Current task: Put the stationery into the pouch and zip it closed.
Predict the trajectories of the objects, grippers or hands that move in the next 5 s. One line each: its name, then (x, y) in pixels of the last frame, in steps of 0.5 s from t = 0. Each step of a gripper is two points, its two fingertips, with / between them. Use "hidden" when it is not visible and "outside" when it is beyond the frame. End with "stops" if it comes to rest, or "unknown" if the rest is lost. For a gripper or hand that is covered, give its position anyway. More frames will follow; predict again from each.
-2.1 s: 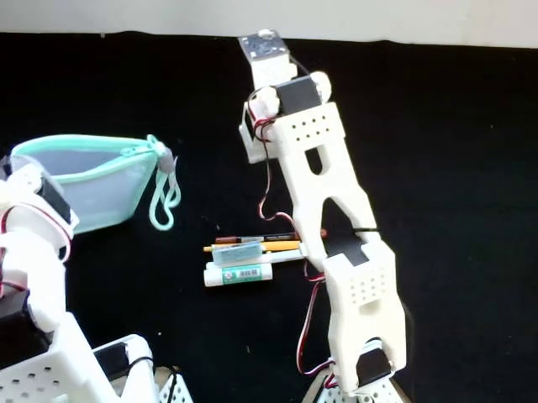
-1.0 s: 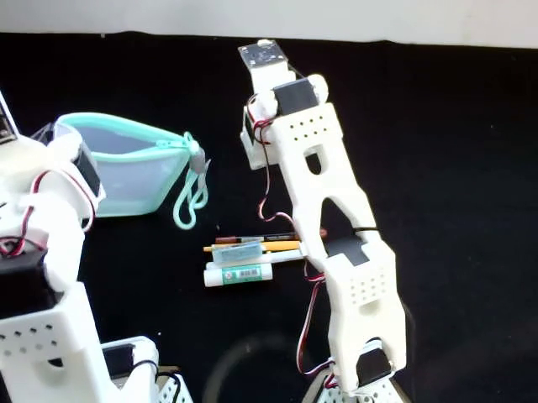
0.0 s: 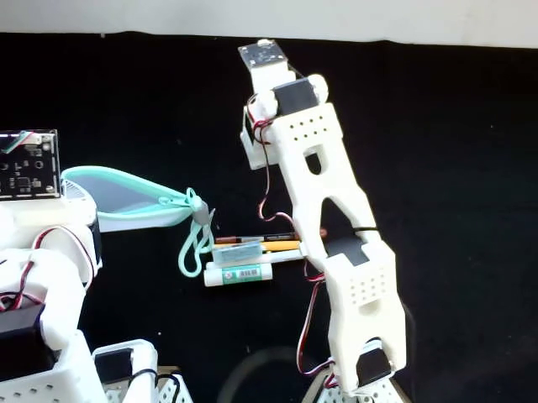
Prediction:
mint mesh zipper pouch: (123, 200) (101, 189) (93, 182) (91, 184) (82, 188) stops
white and green glue stick: (238, 275) (238, 275) (238, 275) (238, 275) hidden hidden hidden (179, 230) (146, 195) (105, 171) (64, 147)
light blue eraser: (237, 253) (237, 253) (237, 253) (237, 253) hidden (224, 257) hidden hidden hidden hidden hidden
left gripper: (59, 181)/(67, 182) (29, 169)/(38, 171) (20, 156)/(29, 159) (17, 158)/(26, 160) (4, 165)/(13, 167) stops
right gripper: (272, 160)/(282, 156) (272, 164)/(282, 160) (279, 210)/(288, 201) (263, 262)/(268, 245) (247, 286)/(249, 261) (242, 282)/(244, 263) (221, 272)/(230, 254) (180, 245)/(195, 228) (144, 219)/(164, 203) (102, 196)/(124, 179) (60, 172)/(84, 156)

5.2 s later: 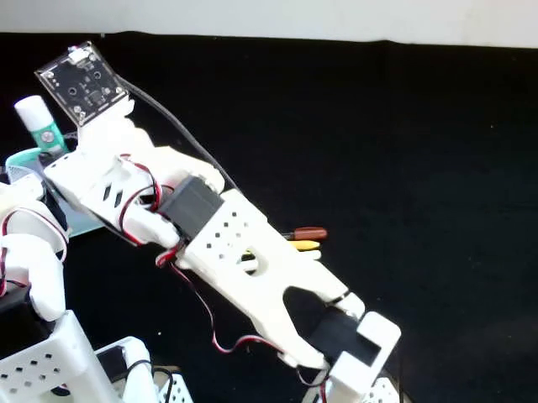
white and green glue stick: (48, 137) (64, 137) (60, 152) (45, 161) (45, 161) (45, 161) (103, 214) stops
right gripper: (44, 162)/(68, 147) (62, 164)/(86, 148) (71, 183)/(98, 162) (71, 182)/(99, 163) (74, 167)/(92, 165) (68, 171)/(81, 165) (76, 168)/(86, 161) (125, 166)/(135, 160) (175, 164)/(185, 158) (200, 207)/(209, 194) (225, 250)/(234, 231)

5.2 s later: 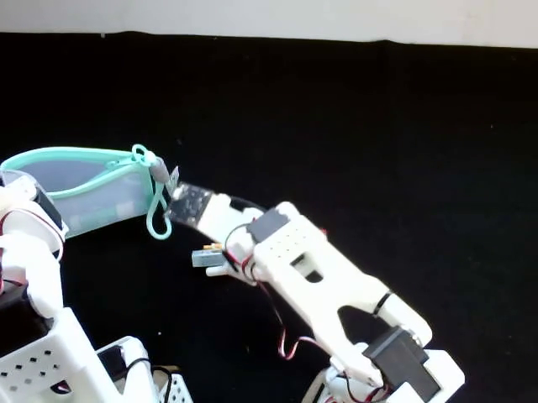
light blue eraser: (217, 258) hidden hidden hidden hidden hidden (207, 144) (206, 123) (207, 99) (187, 93) (134, 96)
yellow pen: (262, 246) (262, 249) (262, 252) (261, 254) (256, 253) (233, 246) (205, 201) (185, 165) (177, 148) (194, 164) (235, 207)
white pen: (263, 263) hidden hidden hidden (264, 275) stops
right gripper: (235, 268)/(244, 245) (228, 267)/(235, 246) (221, 266)/(227, 247) (214, 265)/(219, 249) (203, 245)/(213, 231) (190, 215)/(205, 202) (185, 164)/(209, 151) (181, 122)/(211, 107) (176, 94)/(214, 77) (154, 85)/(196, 67) (100, 90)/(141, 72)

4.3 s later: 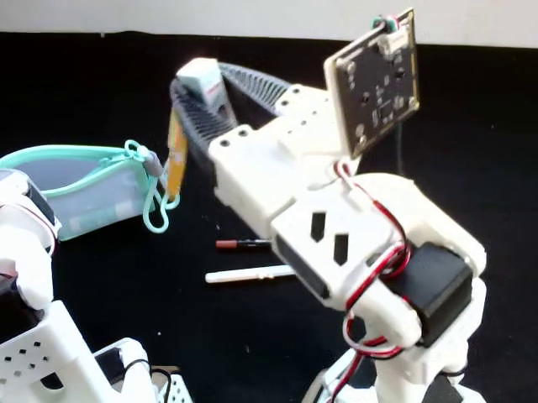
light blue eraser: (208, 92) (155, 95) (107, 102) (77, 128) (50, 135) (34, 125) (50, 134) (65, 143) (72, 160) (73, 181) hidden
yellow pen: (177, 146) (218, 190) (251, 225) stops
right gripper: (175, 83)/(218, 65) (122, 88)/(163, 70) (74, 99)/(112, 81) (49, 130)/(81, 113) (25, 137)/(53, 121) (9, 128)/(37, 112) (26, 139)/(52, 123) (44, 149)/(68, 134) (54, 167)/(76, 152) (59, 189)/(80, 173) (61, 197)/(83, 181)

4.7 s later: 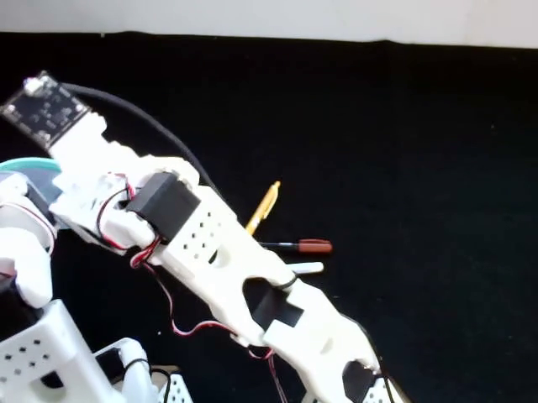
right gripper: (61, 197)/(82, 182) (61, 196)/(84, 179) (60, 196)/(87, 177) (59, 195)/(89, 174) (74, 183)/(97, 168) (101, 161)/(117, 152) (177, 98)/(188, 92) (247, 103)/(267, 99) (261, 145)/(283, 144) (262, 173)/(283, 177) (263, 187)/(283, 194)

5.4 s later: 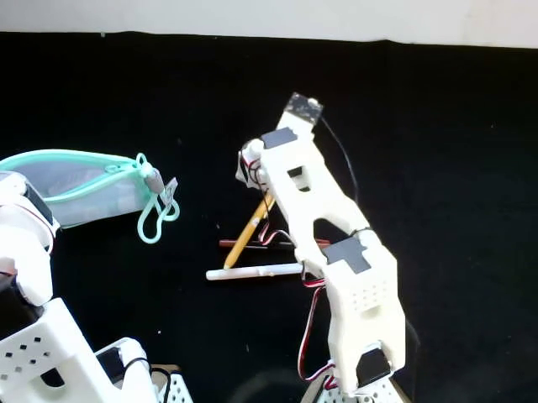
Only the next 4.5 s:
yellow pen: (251, 225) (251, 225) (254, 228) (252, 211) (243, 167) (226, 126) (180, 98) (136, 70) (95, 72) (70, 85)
right gripper: (260, 189)/(279, 198) (261, 193)/(275, 200) (269, 194)/(280, 200) (268, 173)/(278, 177) (252, 117)/(266, 118) (225, 67)/(243, 65) (168, 37)/(188, 34) (123, 6)/(144, 6) (75, 9)/(97, 3) (44, 28)/(67, 20)

